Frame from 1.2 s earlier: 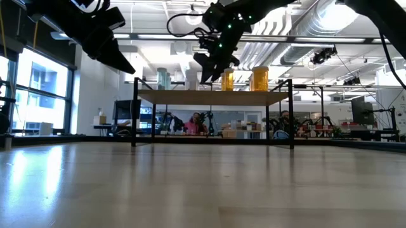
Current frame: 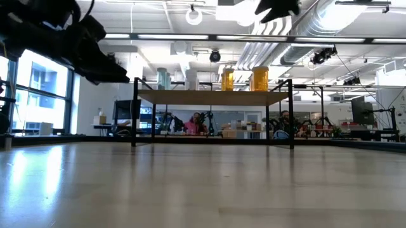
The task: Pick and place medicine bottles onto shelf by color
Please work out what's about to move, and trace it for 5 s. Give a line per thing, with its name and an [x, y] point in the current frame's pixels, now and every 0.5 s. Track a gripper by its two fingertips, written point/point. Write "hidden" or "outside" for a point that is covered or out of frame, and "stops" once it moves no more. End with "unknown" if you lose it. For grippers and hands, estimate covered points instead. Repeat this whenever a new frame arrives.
robot's left gripper: [131, 80]/[129, 74] [127, 67]/[121, 56] [123, 62]/[115, 50] stops
robot's right gripper: [252, 18]/[259, 24] [303, 21]/[308, 33] [315, 34]/[317, 48] [314, 46]/[310, 60] [315, 60]/[311, 73] [314, 63]/[311, 75] stops

